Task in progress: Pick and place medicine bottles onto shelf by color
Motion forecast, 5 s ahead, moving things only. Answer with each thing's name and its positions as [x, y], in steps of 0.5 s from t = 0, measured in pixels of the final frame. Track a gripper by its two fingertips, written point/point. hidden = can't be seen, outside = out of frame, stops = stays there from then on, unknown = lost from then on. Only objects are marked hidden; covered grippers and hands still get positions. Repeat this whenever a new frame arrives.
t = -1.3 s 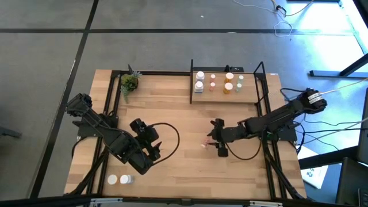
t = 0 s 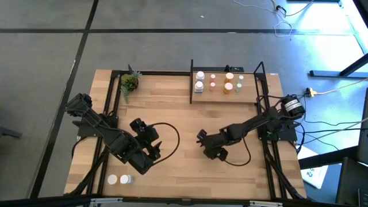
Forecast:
robot's left gripper: [153, 127]/[161, 141] [153, 127]/[161, 141] [155, 123]/[164, 137] [168, 122]/[179, 134] [191, 135]/[198, 148] [199, 144]/[205, 156] [201, 142]/[208, 154] [196, 143]/[203, 156] stops
robot's right gripper: [206, 152]/[200, 147] [201, 144]/[197, 138] [209, 140]/[207, 132] [225, 129]/[223, 120] [239, 125]/[236, 116] [239, 126]/[236, 116] [233, 138]/[230, 130] [222, 146]/[218, 139] [212, 136]/[211, 129] [211, 133]/[211, 126] [210, 136]/[209, 129]

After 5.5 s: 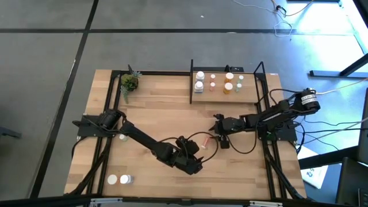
robot's left gripper: [195, 144]/[203, 156] [195, 143]/[203, 155] [197, 142]/[205, 153] [197, 142]/[205, 153] [197, 142]/[204, 153] [199, 139]/[207, 149] [199, 140]/[207, 150] [200, 140]/[208, 151] [201, 142]/[208, 154] stops
robot's right gripper: [210, 138]/[209, 131] [215, 132]/[214, 125] [217, 125]/[216, 117] [222, 128]/[220, 119] [230, 132]/[227, 123] stops

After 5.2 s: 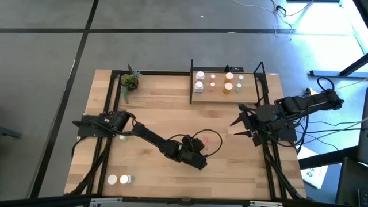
robot's left gripper: [200, 143]/[207, 154] [200, 140]/[207, 151] [200, 141]/[207, 152] [199, 141]/[206, 152] [199, 141]/[206, 151] [199, 139]/[206, 148] [199, 141]/[205, 148] [200, 142]/[203, 147] [200, 143]/[203, 146] [202, 145]/[204, 148] [196, 147]/[198, 150]

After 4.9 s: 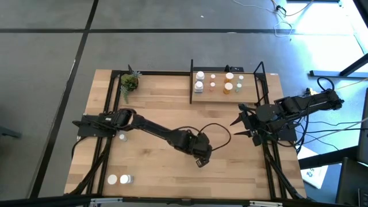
robot's left gripper: [199, 147]/[201, 150] [182, 146]/[184, 149] [175, 146]/[178, 149] [171, 150]/[174, 153] [170, 151]/[173, 153] [175, 150]/[178, 152] [174, 152]/[177, 154] [174, 151]/[177, 153] [174, 151]/[178, 154] [173, 150]/[179, 154] [174, 141]/[180, 146]

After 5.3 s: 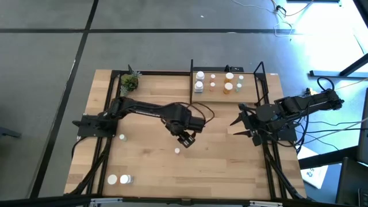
robot's left gripper: [174, 133]/[180, 139] [169, 133]/[175, 140] [163, 149]/[168, 158] [159, 157]/[164, 166] [158, 157]/[164, 166] [158, 159]/[163, 167] [156, 161]/[162, 170] stops
robot's right gripper: [233, 134]/[230, 126] [233, 134]/[230, 126] [233, 134]/[230, 126] [232, 134]/[229, 126] [224, 135]/[221, 126] [209, 147]/[204, 138] [193, 154]/[188, 147] [182, 155]/[177, 148] [180, 154]/[176, 147] stops

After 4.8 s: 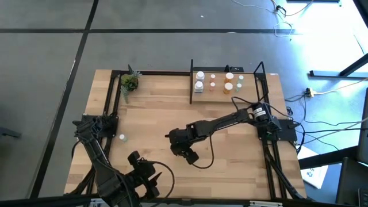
robot's left gripper: [156, 162]/[161, 171] [155, 163]/[160, 172] [155, 163]/[160, 172] [158, 159]/[163, 169] [164, 144]/[169, 154] [166, 129]/[172, 138] [169, 116]/[176, 124] [170, 107]/[177, 114] stops
robot's right gripper: [179, 156]/[175, 149] [178, 155]/[175, 150] [177, 153]/[175, 149] [185, 149]/[184, 144] [199, 128]/[200, 123] [215, 105]/[217, 101] [211, 94]/[214, 91] stops

